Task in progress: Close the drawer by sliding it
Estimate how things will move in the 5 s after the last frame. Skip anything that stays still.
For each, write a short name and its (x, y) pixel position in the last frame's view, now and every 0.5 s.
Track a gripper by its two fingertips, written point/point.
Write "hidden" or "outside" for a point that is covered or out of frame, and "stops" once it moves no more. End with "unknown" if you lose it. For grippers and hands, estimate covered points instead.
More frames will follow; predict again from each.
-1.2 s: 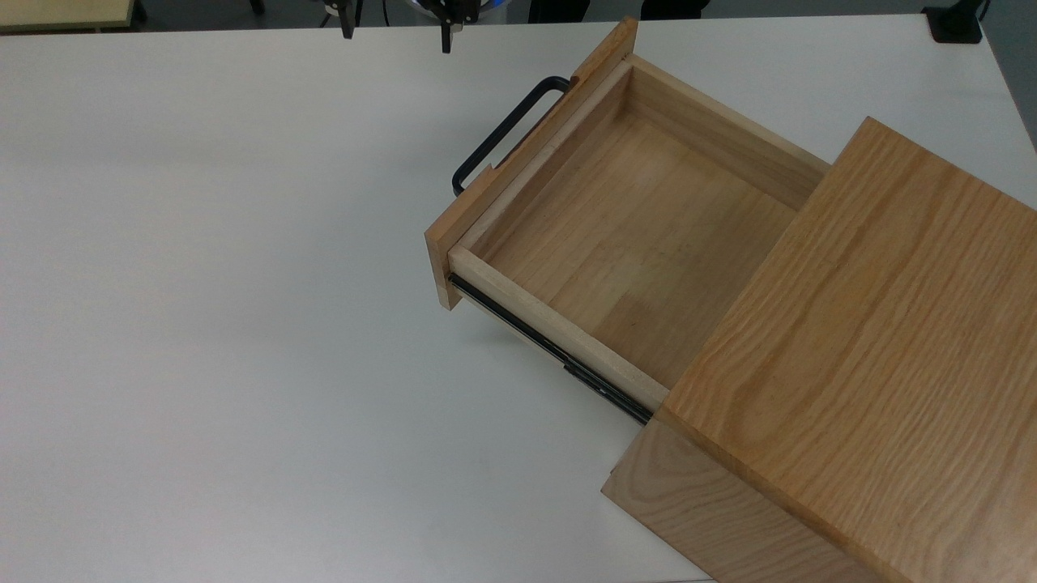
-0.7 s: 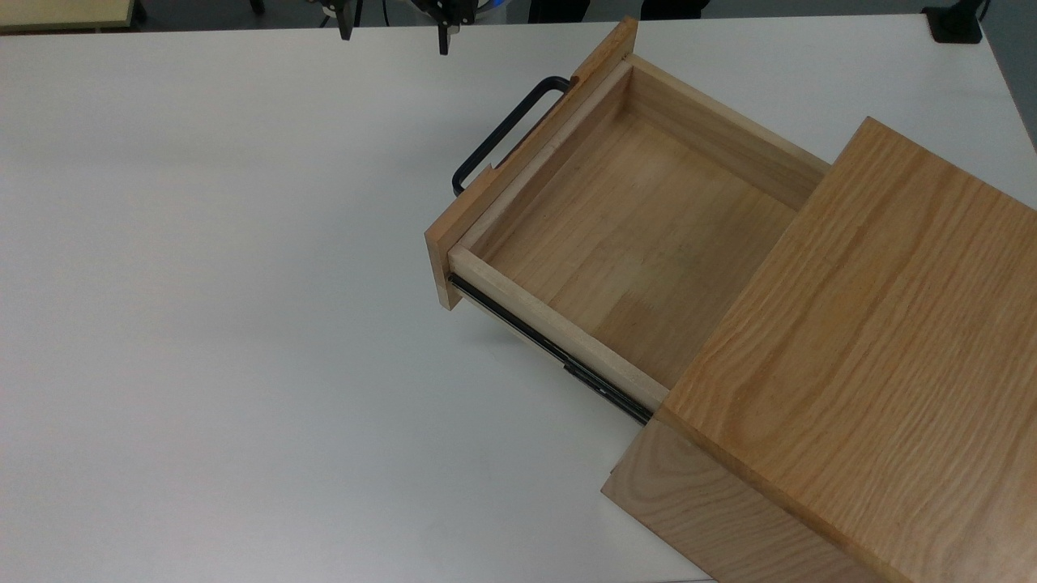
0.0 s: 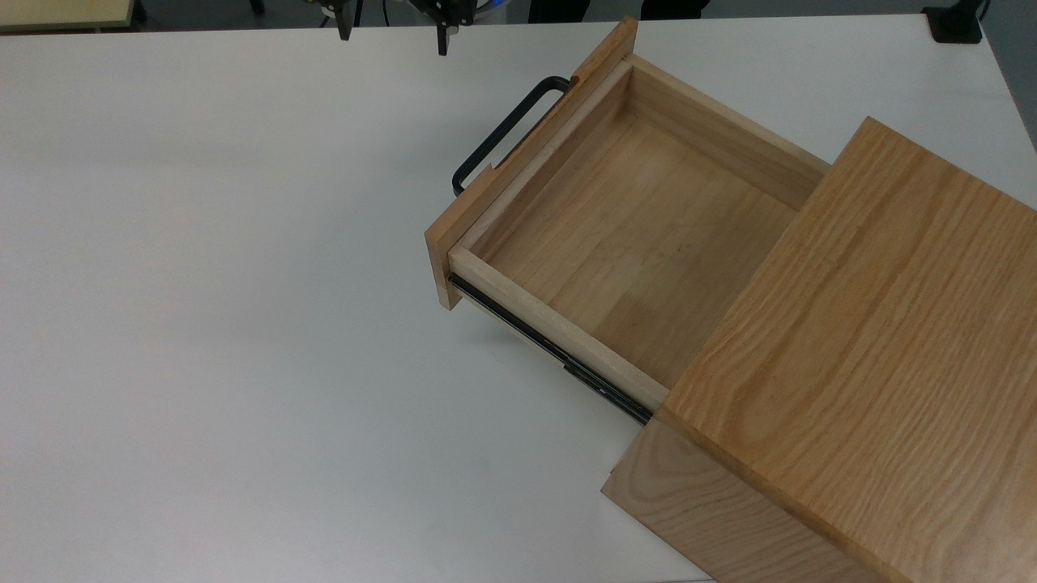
wooden drawer with black handle: (645, 230) (645, 230) (645, 230) (645, 230) (645, 230) (645, 230) (645, 230) (645, 230) (693, 261) (780, 318) (851, 364)
black two-finger gripper: (345, 39)/(442, 53) (344, 39)/(441, 53) (342, 39)/(439, 53) (343, 40)/(440, 56) (350, 46)/(436, 60) (375, 61)/(411, 66) (401, 84)/(408, 82) (461, 127)/(468, 124) (532, 176)/(538, 172) (617, 234)/(625, 229) (689, 273)/(698, 268)

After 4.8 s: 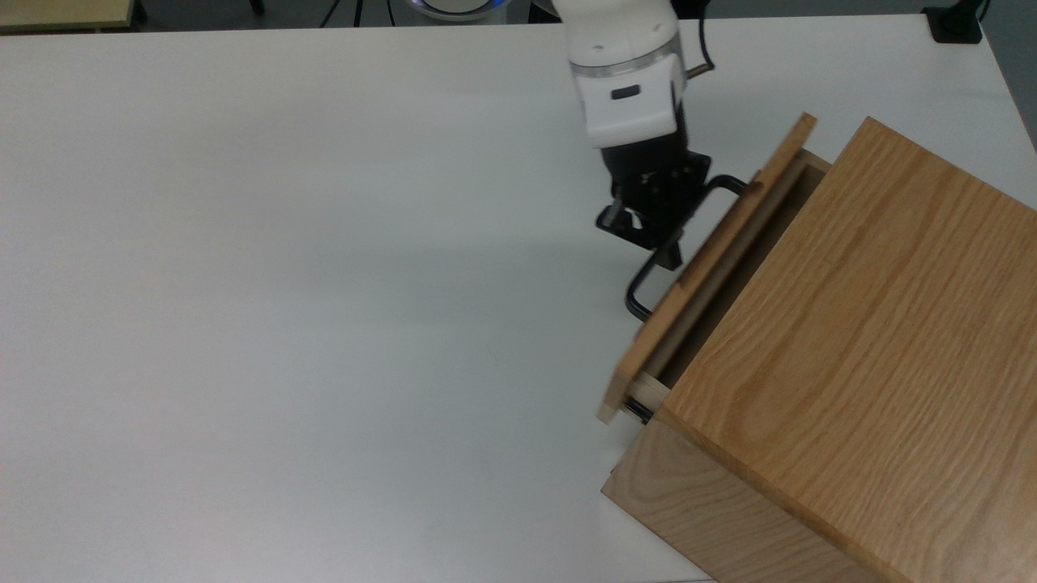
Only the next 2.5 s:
wooden drawer with black handle: (831, 351) (871, 377) stops
black two-finger gripper: (669, 267)/(677, 262) (710, 278)/(718, 273) (685, 281)/(694, 276) (550, 204)/(558, 200) (428, 89)/(436, 88) (368, 34)/(387, 36)

